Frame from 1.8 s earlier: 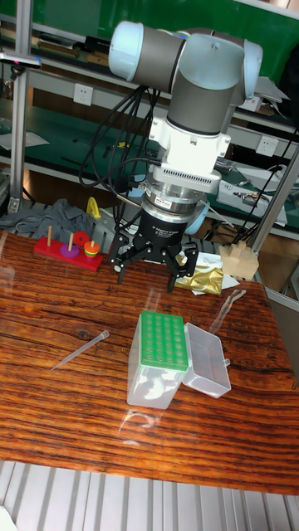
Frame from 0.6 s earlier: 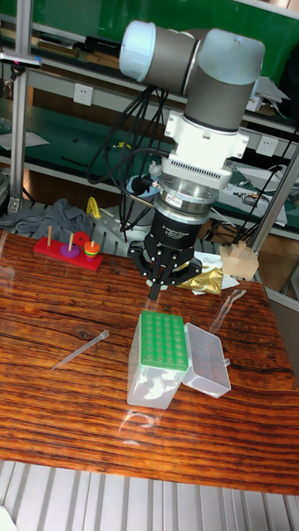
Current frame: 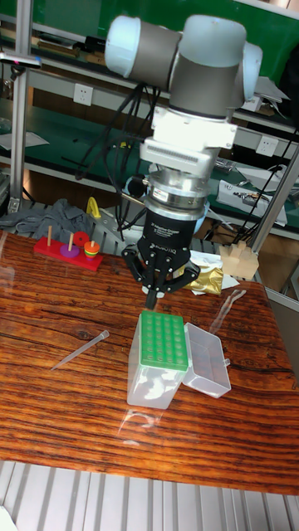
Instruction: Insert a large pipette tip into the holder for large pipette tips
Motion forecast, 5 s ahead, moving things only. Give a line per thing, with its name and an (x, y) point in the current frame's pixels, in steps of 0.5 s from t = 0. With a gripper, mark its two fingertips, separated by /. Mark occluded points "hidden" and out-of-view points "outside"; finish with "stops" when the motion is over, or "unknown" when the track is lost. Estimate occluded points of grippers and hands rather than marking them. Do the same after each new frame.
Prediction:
black two-finger gripper: (148, 308)/(152, 308) (131, 306)/(135, 307) (115, 311)/(120, 312) (106, 317)/(110, 318) (104, 319)/(108, 320) (102, 317)/(106, 318) (99, 316)/(103, 317) (100, 317)/(104, 318) (100, 314)/(104, 315) (99, 312)/(103, 313) (96, 310)/(100, 312)

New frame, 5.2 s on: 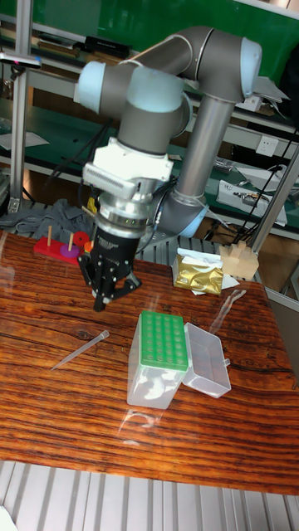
large clear pipette tip: (82, 350) (82, 350) (82, 350) (82, 350) (82, 350) (82, 350) (82, 350) (82, 350) (82, 350) (82, 350) (91, 344)
black two-finger gripper: (96, 310)/(100, 311) (100, 324)/(104, 326) (94, 334)/(97, 336) (85, 346)/(88, 347) (85, 347)/(88, 348) (84, 346)/(88, 347) (82, 345)/(86, 346) (77, 344)/(80, 345) (70, 342)/(73, 344) (71, 352)/(74, 353) (80, 347)/(83, 348)

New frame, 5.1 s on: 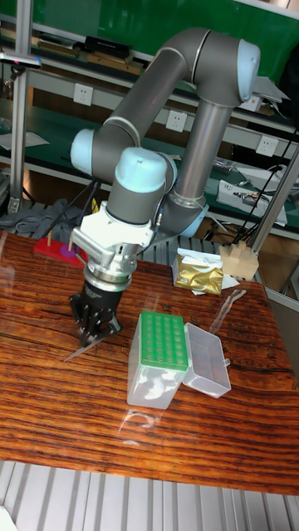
clear tip holder box with green rack: (169, 361) (169, 361) (169, 361) (169, 361) (169, 361) (169, 361) (170, 361) (172, 361) (174, 361) (176, 361) (186, 365)
black two-finger gripper: (82, 345)/(85, 347) (86, 341)/(89, 342) (90, 337)/(94, 338) (96, 337)/(100, 338) (101, 337)/(104, 339) (101, 337)/(104, 338) (102, 338)/(106, 340) (105, 342)/(108, 343) (107, 346)/(111, 347) (109, 345)/(113, 346) (114, 344)/(117, 345)

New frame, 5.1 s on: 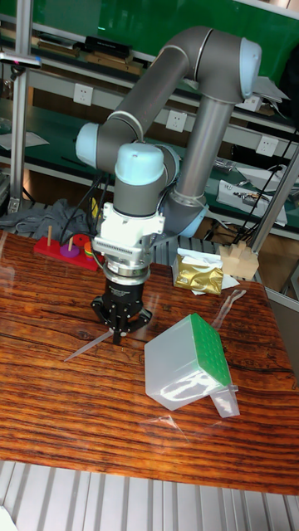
black two-finger gripper: (114, 344)/(118, 345) (107, 338)/(110, 339) (113, 334)/(117, 335) (119, 333)/(123, 333) (123, 337)/(127, 337) (123, 339)/(126, 339) (121, 340)/(125, 340) (121, 339)/(125, 340) (121, 338)/(125, 339) (122, 339)/(126, 340) (122, 341)/(126, 341)

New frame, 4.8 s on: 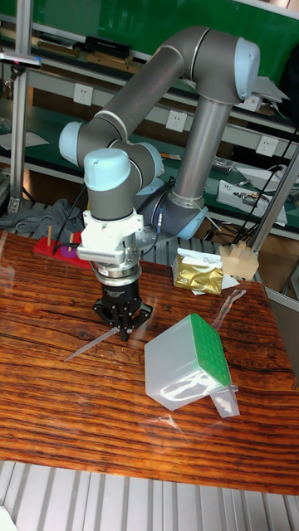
large clear pipette tip: (93, 343) (93, 343) (93, 343) (93, 343) (93, 343) (88, 339) (80, 331) (72, 328) (67, 326) stops
black two-finger gripper: (122, 340)/(126, 341) (122, 341)/(125, 342) (121, 342)/(124, 343) (119, 343)/(123, 343) (117, 338)/(121, 339) (116, 335)/(120, 335) (114, 329)/(118, 330) (105, 330)/(109, 331) (88, 333)/(91, 334) (84, 330)/(88, 331) (81, 328)/(84, 329)

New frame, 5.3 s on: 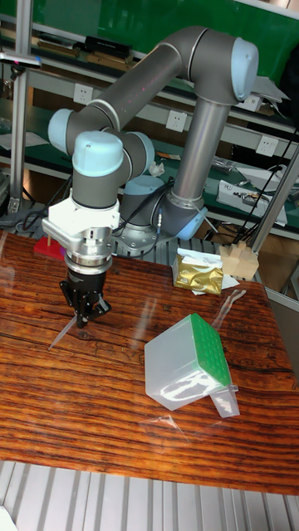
black two-finger gripper: (78, 326)/(82, 328) (78, 319)/(81, 320) (78, 315)/(83, 317) (79, 313)/(84, 315) (79, 312)/(85, 315) (81, 314)/(86, 316) (82, 315)/(87, 317) (80, 314)/(87, 317) (79, 311)/(86, 315) (77, 309)/(85, 313) (76, 307)/(84, 311)

